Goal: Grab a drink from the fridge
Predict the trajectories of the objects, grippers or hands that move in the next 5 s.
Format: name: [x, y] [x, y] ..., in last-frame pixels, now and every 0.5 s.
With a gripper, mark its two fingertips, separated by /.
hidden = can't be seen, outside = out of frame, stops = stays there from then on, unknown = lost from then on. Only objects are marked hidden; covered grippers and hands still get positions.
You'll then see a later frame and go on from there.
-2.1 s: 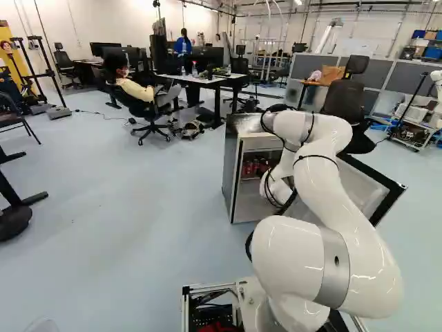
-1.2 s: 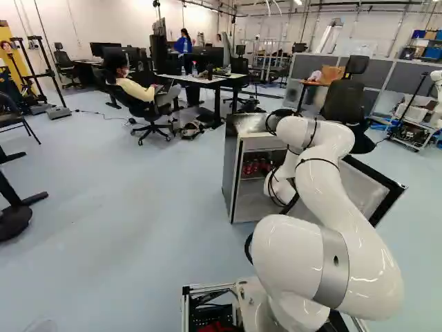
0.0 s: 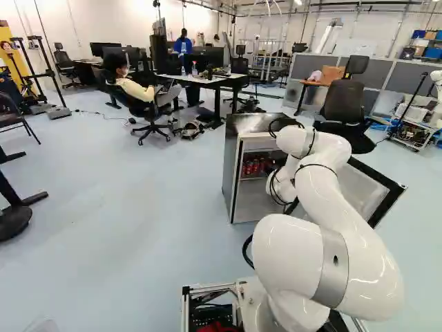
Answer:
red soda can: [262, 165] [262, 165] [262, 165] [262, 165] [263, 165] [264, 164] [266, 164] [269, 164] [271, 163] stops

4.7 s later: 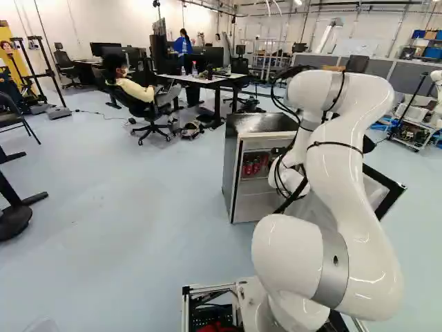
red soda can: [273, 163] [274, 164] [273, 163] [271, 161] [271, 157] [271, 153] [271, 149] [271, 144] [271, 138] [271, 131] [271, 125]
robot's right gripper: [270, 162]/[278, 163] [270, 162]/[278, 163] [269, 161]/[278, 161] [267, 158]/[276, 158] [265, 153]/[275, 153] [266, 147]/[276, 147] [267, 143]/[277, 143] [267, 138]/[277, 138] [266, 132]/[276, 132] [266, 126]/[275, 126] [266, 120]/[275, 120]

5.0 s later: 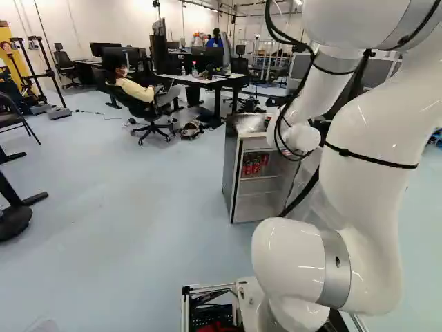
robot's right gripper: [266, 120]/[275, 120] [265, 119]/[274, 118] [265, 118]/[274, 117] [266, 118]/[275, 118] [266, 118]/[274, 118] [260, 118]/[282, 118] [261, 121]/[286, 121] [268, 123]/[294, 124] [280, 119]/[306, 121] [294, 123]/[321, 128] [306, 128]/[334, 139]

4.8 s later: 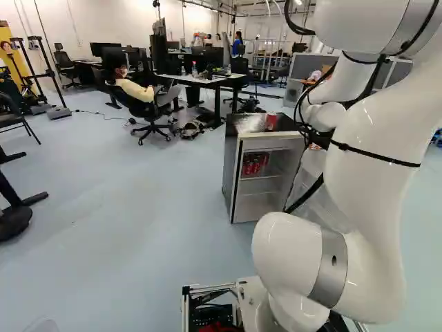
black mini fridge door: [338, 196] [338, 196] [338, 196] [338, 196] [338, 196] [338, 196] [338, 196] [338, 196] [338, 196] [334, 198] [321, 201]
robot's right gripper: [302, 126]/[329, 134] [311, 131]/[338, 144] [319, 132]/[345, 147] [324, 135]/[350, 151] [330, 138]/[355, 155] [335, 140]/[360, 158] [343, 141]/[368, 158] [339, 147]/[364, 165] [337, 150]/[362, 168] [336, 153]/[361, 172] [334, 157]/[358, 177]

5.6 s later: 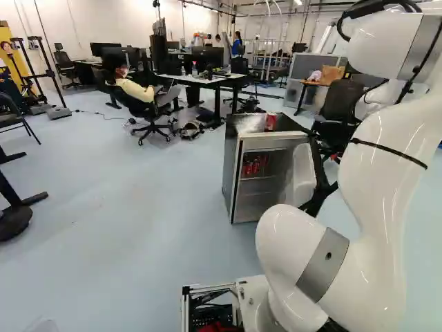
black mini fridge door: [304, 202] [290, 201] [283, 197] [277, 194] [274, 190] [272, 187] [271, 186] stops
robot's right gripper: [331, 161]/[356, 181] [329, 167]/[358, 186] [330, 174]/[366, 188] [328, 177]/[367, 185] [324, 179]/[361, 178] [314, 178]/[346, 169] [305, 177]/[334, 164] [298, 178]/[324, 165] [286, 174]/[309, 162] [277, 168]/[298, 155] [273, 165]/[293, 153]

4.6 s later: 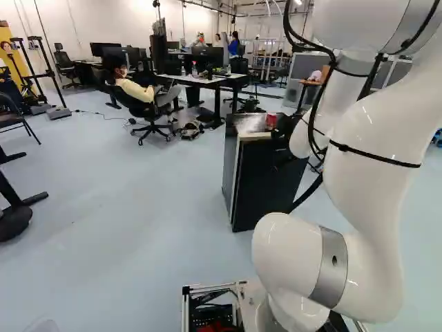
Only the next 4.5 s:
robot's right gripper: [275, 167]/[296, 155] [272, 164]/[292, 152] [270, 162]/[289, 150] [269, 160]/[287, 148] [268, 159]/[286, 146] [267, 158]/[285, 145] [267, 158]/[285, 146] [267, 163]/[287, 151] [261, 160]/[282, 149] [255, 146]/[279, 139]

